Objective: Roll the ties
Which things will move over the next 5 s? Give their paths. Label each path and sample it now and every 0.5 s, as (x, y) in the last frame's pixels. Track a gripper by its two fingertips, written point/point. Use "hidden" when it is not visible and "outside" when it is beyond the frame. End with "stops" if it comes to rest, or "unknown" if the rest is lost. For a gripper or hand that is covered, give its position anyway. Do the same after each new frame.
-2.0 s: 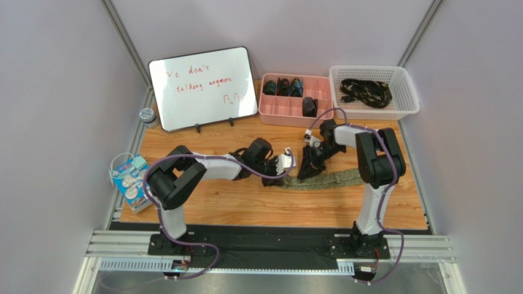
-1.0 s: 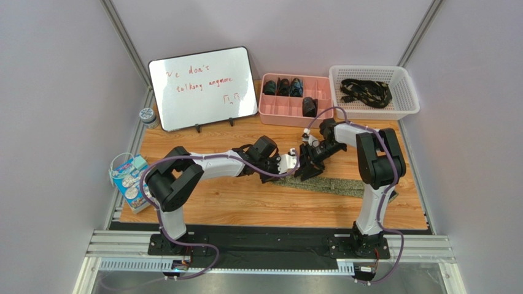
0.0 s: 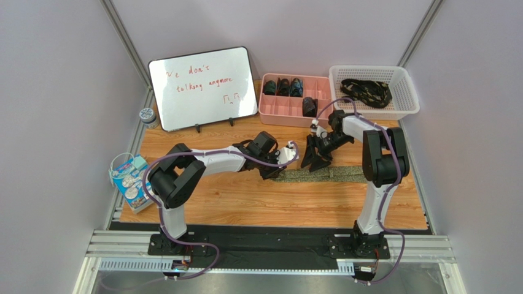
robot's left gripper: (276, 173)/(277, 176) (276, 173)/(277, 176) (275, 172)/(277, 177) (271, 164)/(277, 180) (280, 171)/(282, 183) (284, 177)/(284, 178) (283, 175)/(283, 177) (280, 172)/(282, 182) (282, 164)/(286, 181) (288, 174)/(288, 176) (282, 177)/(282, 180)
robot's right gripper: (301, 167)/(309, 171) (278, 168)/(285, 172) (281, 171)/(281, 171) (286, 175)/(286, 175) (287, 176)/(287, 176) (291, 172)/(296, 176) (287, 173)/(293, 176) (291, 176)/(291, 176) (295, 174)/(295, 174) stops

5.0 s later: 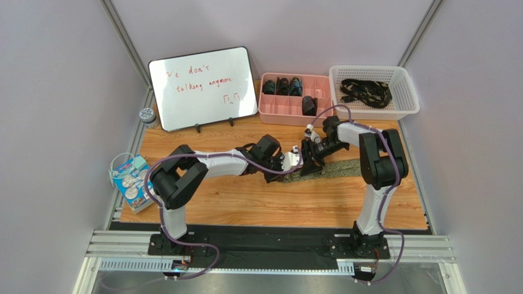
robot's left gripper: (282, 178)/(283, 180) (282, 177)/(282, 180) (275, 171)/(278, 183) (286, 162)/(290, 181) (290, 176)/(290, 177) (283, 180)/(283, 183) (280, 179)/(280, 182) (279, 178)/(280, 181) (279, 178)/(280, 181) (265, 165)/(272, 183) (265, 173)/(268, 193)
robot's right gripper: (294, 171)/(300, 175) (288, 177)/(289, 178) (294, 177)/(294, 177) (294, 175)/(294, 175) (295, 175)/(298, 178) (303, 176)/(307, 177) (305, 181)/(308, 182) (291, 172)/(296, 174) (285, 176)/(285, 176) stops

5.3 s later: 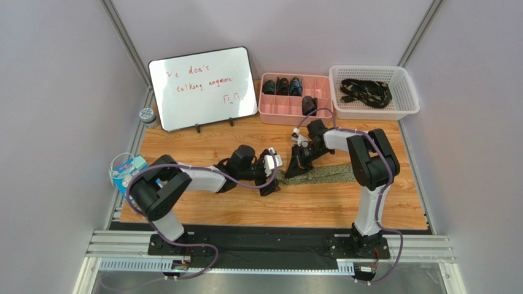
robot's left gripper: (275, 169)/(280, 188) (281, 175)/(283, 180) (278, 175)/(279, 179) (275, 174)/(276, 179) (278, 175)/(278, 179) (278, 175)/(279, 179) (277, 174)/(279, 180) (275, 169)/(279, 184) (285, 174)/(287, 182) (284, 174)/(285, 178) (283, 174)/(284, 178)
robot's right gripper: (287, 178)/(287, 178) (287, 177)/(287, 177) (299, 172)/(303, 173) (301, 175)/(305, 177) (284, 173)/(289, 177) (284, 170)/(290, 174) (285, 173)/(285, 173) (291, 180)/(291, 180) (291, 179)/(291, 179) (291, 171)/(296, 175) (290, 172)/(293, 174)

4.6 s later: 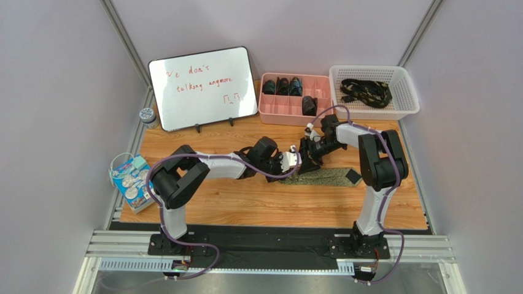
robot's left gripper: (284, 173)/(285, 178) (283, 174)/(284, 179) (283, 170)/(286, 185) (287, 170)/(291, 182) (289, 173)/(291, 179) (288, 173)/(291, 184) (289, 176)/(290, 186) (287, 176)/(287, 186) (286, 175)/(288, 182) (293, 175)/(295, 183) (293, 175)/(294, 183)
robot's right gripper: (292, 169)/(297, 173) (291, 175)/(291, 175) (298, 178)/(298, 178) stops

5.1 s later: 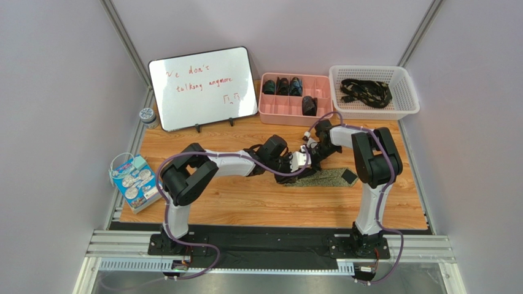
robot's left gripper: (293, 175)/(294, 183) (294, 175)/(295, 183) (294, 175)/(295, 183) (293, 172)/(295, 186) (289, 170)/(294, 187) (292, 167)/(297, 183) (298, 171)/(301, 182) (296, 172)/(298, 180) (296, 172)/(297, 181) (294, 170)/(296, 182) (289, 164)/(293, 179)
robot's right gripper: (295, 178)/(296, 178) (300, 167)/(306, 171) (295, 173)/(298, 175) (299, 176)/(299, 176) (302, 177)/(302, 177) (305, 178)/(305, 178) (303, 177)/(303, 177) (302, 169)/(306, 171) (302, 167)/(309, 172) (302, 176)/(302, 176) (306, 179)/(306, 179)

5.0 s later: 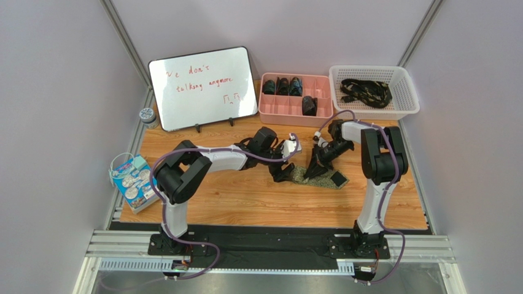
robot's left gripper: (288, 164)/(292, 179) (301, 167)/(302, 185) (298, 175)/(298, 183) (297, 174)/(297, 182) (295, 173)/(296, 180) (295, 173)/(296, 180) (294, 174)/(295, 181) (279, 170)/(285, 186) (290, 169)/(294, 185) (295, 174)/(296, 179) (294, 174)/(295, 180)

